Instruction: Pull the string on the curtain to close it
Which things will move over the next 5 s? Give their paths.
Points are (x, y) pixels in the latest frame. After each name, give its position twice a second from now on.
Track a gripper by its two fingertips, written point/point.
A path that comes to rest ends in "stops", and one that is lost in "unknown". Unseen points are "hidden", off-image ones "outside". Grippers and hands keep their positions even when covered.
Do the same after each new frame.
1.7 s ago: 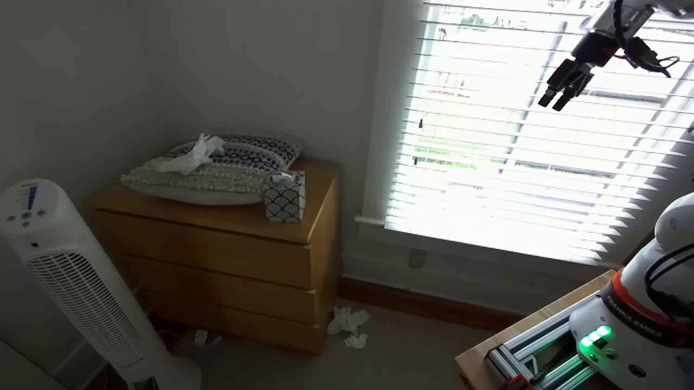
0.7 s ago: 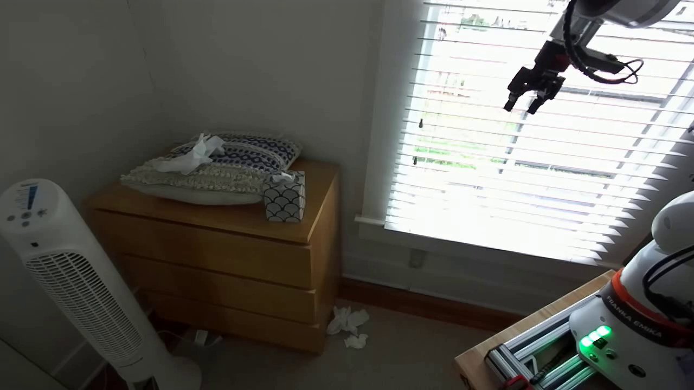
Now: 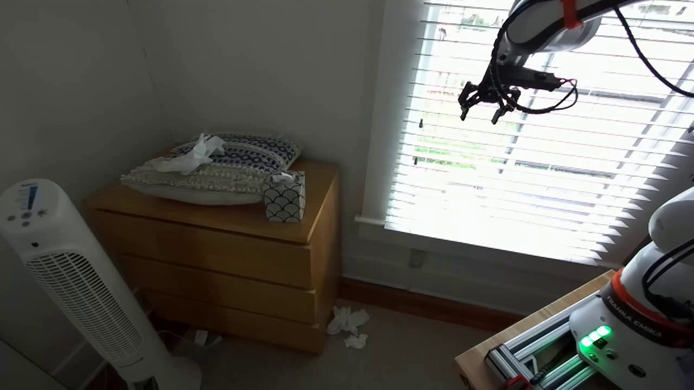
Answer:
gripper: (493, 123)/(464, 120) (472, 125)/(444, 124) (455, 125)/(428, 124) (444, 124)/(418, 120) (437, 128)/(412, 122) (439, 127)/(413, 121) (437, 126)/(411, 121) (432, 125)/(407, 120) (427, 126)/(410, 123) (421, 125)/(411, 124) (418, 124)/(411, 123)

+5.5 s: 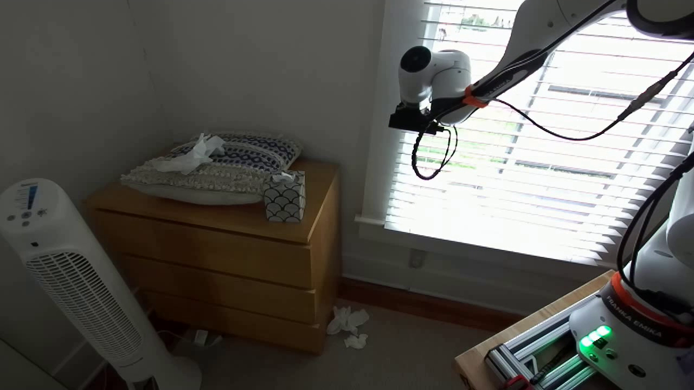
gripper: (418, 124)/(413, 123) (417, 125)/(413, 124) (411, 133)/(406, 132) (406, 145)/(401, 144) (406, 156)/(401, 155) (407, 167)/(402, 167) (407, 177)/(402, 177) (405, 182)/(400, 182) (404, 185)/(399, 185) (404, 186)/(400, 186) (410, 190)/(396, 191)

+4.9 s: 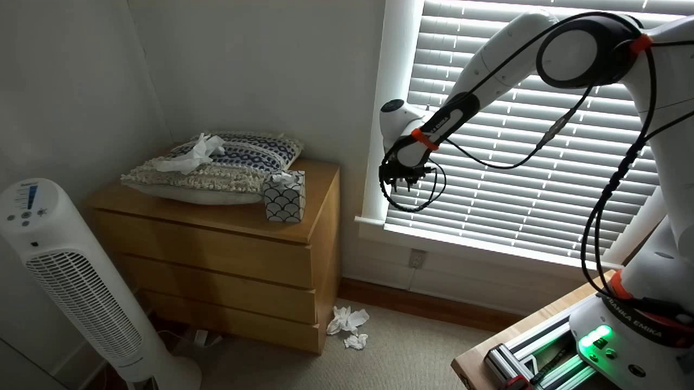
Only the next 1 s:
gripper: (408, 189)/(397, 190) (410, 186)/(387, 187) (399, 163)/(373, 160)

